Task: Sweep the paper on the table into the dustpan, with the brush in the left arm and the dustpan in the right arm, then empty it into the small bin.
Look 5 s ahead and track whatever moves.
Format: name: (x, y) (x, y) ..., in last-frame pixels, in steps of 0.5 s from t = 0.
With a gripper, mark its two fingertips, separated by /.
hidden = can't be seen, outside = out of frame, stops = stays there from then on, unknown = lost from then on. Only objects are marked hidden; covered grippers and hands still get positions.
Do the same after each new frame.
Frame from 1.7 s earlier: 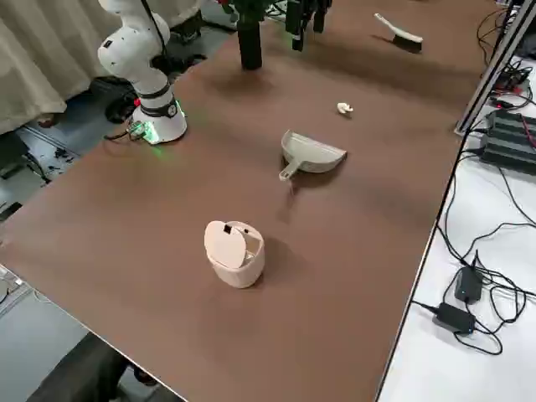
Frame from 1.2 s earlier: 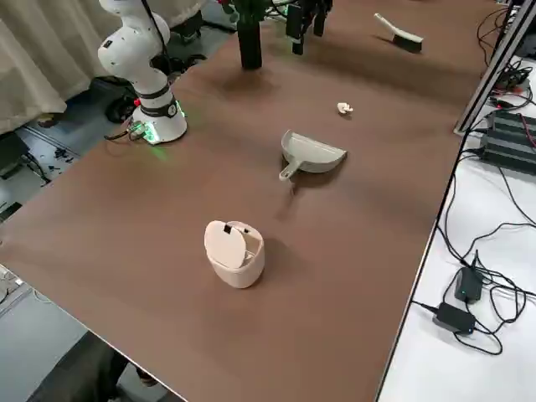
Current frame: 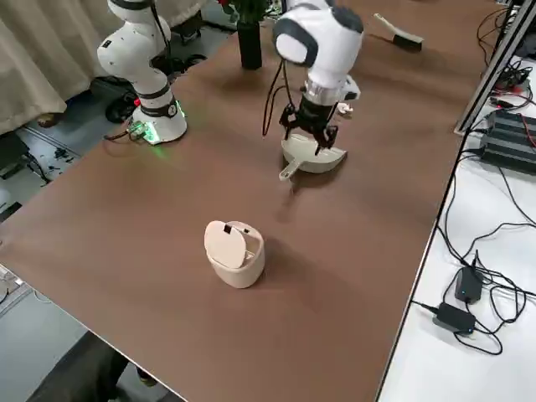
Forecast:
grey-green dustpan: (312, 155) (312, 155) (312, 155) (312, 155) (312, 154) (313, 154) (313, 154) (319, 144) (324, 134) (330, 123) (332, 117)
white hand brush with black bristles: (401, 35) (401, 35) (401, 35) (401, 35) (402, 35) (406, 33) (420, 26) (406, 36) (392, 45) (379, 59) (360, 75)
robot's left gripper: outside (392, 7)/(401, 1) (383, 19)/(391, 13) (379, 21)/(385, 16) (379, 21)/(384, 18) (383, 20)/(385, 18) (395, 14)/(398, 11) (378, 20)/(381, 17) (365, 29)/(368, 26) (352, 41)/(355, 38) (334, 56)/(337, 54)
robot's right gripper: (316, 152)/(288, 138) (309, 171)/(284, 158) (308, 181)/(284, 169) (305, 181)/(283, 171) (305, 181)/(284, 170) (302, 180)/(287, 173) (298, 178)/(289, 174) (300, 169)/(292, 164) (306, 149)/(298, 144) (308, 135)/(302, 130) (309, 128)/(303, 123)

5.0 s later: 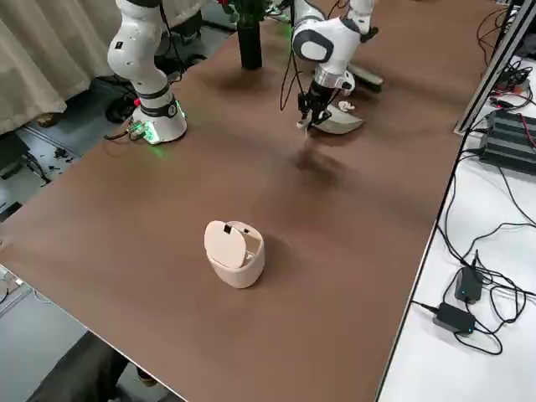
grey-green dustpan: (332, 117) (335, 112) (337, 109) (339, 107) (344, 104) (350, 100) (358, 101) (367, 118) (371, 144) (367, 162) (362, 169)
white hand brush with black bristles: (360, 75) (352, 86) (344, 93) (350, 85) (376, 64) (401, 42) (416, 27) (411, 28) (401, 35) stops
crumpled white paper: (346, 106) (347, 103) (343, 102) (339, 103) (345, 100) (352, 97) (361, 99) (374, 115) (383, 139) (381, 158) (381, 168)
robot's left gripper: (334, 56)/(337, 54) (323, 68)/(326, 66) (316, 74)/(319, 72) (313, 74)/(316, 72) (337, 59)/(340, 57) (373, 30)/(375, 27) (393, 10)/(395, 7) (383, 19)/(385, 17) (377, 22)/(379, 19) (376, 22)/(378, 20) (376, 23)/(382, 15)
robot's right gripper: (309, 128)/(303, 123) (311, 122)/(305, 117) (312, 120)/(306, 115) (312, 120)/(306, 115) (314, 117)/(309, 111) (318, 111)/(313, 105) (322, 113)/(318, 106) (329, 117)/(327, 109) (324, 128)/(328, 120) (319, 133)/(325, 127) (313, 130)/(321, 126)

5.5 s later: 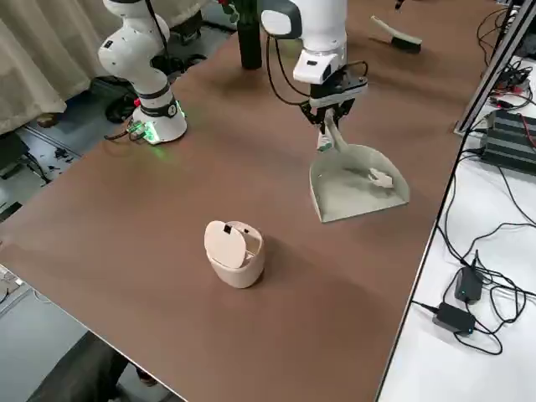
grey-green dustpan: (356, 176) (333, 178) (310, 180) (287, 183) (266, 183) (245, 183) (230, 181) (224, 177) (218, 174) stops
crumpled white paper: (380, 178) (358, 185) (337, 191) (315, 197) (293, 199) (272, 201) (257, 202) (251, 199) (247, 198) stops
robot's left gripper: (399, 6)/outside outside outside outside outside outside stops
robot's right gripper: (324, 132)/(335, 128) (331, 132)/(343, 130) (319, 138)/(330, 138) (305, 133)/(315, 134) (285, 129)/(295, 132) (274, 129)/(284, 133) (261, 137)/(270, 142) (251, 133)/(260, 139) (249, 119)/(259, 124) (239, 123)/(249, 128) (236, 119)/(247, 123)

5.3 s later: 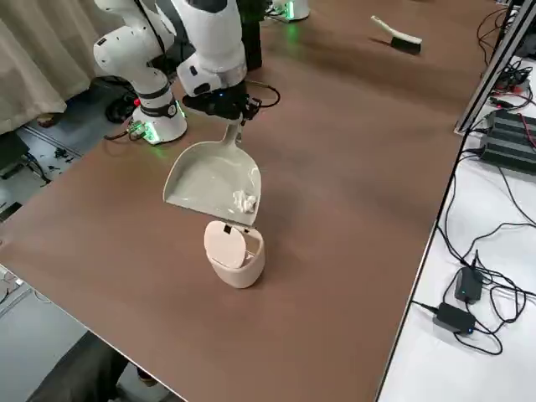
grey-green dustpan: (214, 178) (209, 180) (204, 181) (200, 182) (200, 181) (196, 183) (192, 186) stops
crumpled white paper: (245, 202) (240, 203) (236, 205) (232, 206) (232, 204) (228, 206) (224, 208) stops
robot's right gripper: (231, 119)/(243, 122) (222, 119)/(234, 122) (214, 119)/(226, 121) (206, 120)/(218, 122) (199, 120)/(211, 121) (197, 120)/(210, 122) (196, 124)/(209, 126) (195, 118)/(208, 121) (196, 119)/(209, 121) (192, 121)/(206, 124) (198, 119)/(212, 122)

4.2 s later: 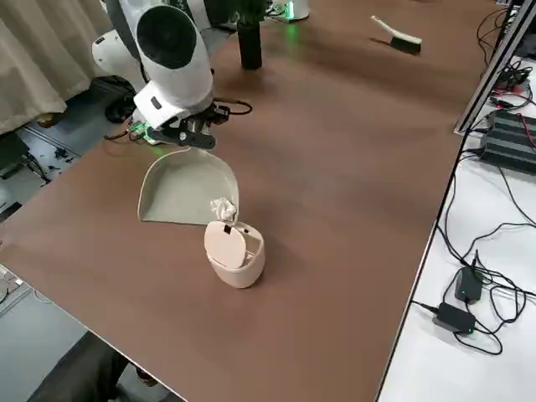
grey-green dustpan: (189, 184) (191, 185) (192, 187) (193, 190) (194, 193) (192, 195) (190, 191) (188, 186) (187, 184) (199, 183) (245, 156)
crumpled white paper: (224, 209) (225, 209) (226, 211) (228, 215) (228, 219) (225, 219) (224, 216) (222, 213) (221, 210) hidden hidden
robot's right gripper: (196, 119)/(209, 122) (193, 122)/(206, 126) (200, 119)/(213, 122) (204, 121)/(218, 123) (201, 125)/(214, 128) (201, 130)/(214, 133) (202, 126)/(215, 129) (195, 112)/(208, 115) (197, 118)/(211, 121) (200, 121)/(214, 124) (233, 93)/(246, 93)

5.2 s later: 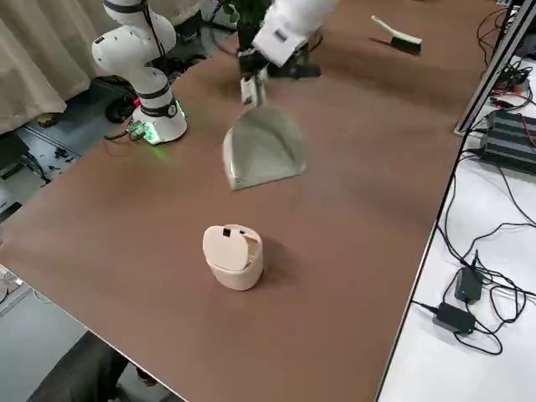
grey-green dustpan: (263, 145) (298, 125) (333, 105) (339, 113) (325, 141) (321, 156) (318, 164) (316, 166) stops
robot's right gripper: (248, 76)/(260, 76) (284, 61)/(289, 56) (313, 73)/(309, 66) (320, 117)/(312, 111) (310, 156)/(300, 151) (303, 174)/(294, 169) (302, 186)/(292, 182) (301, 188)/(291, 184) (304, 191)/(291, 186) (322, 180)/(295, 167) (334, 128)/(310, 105)

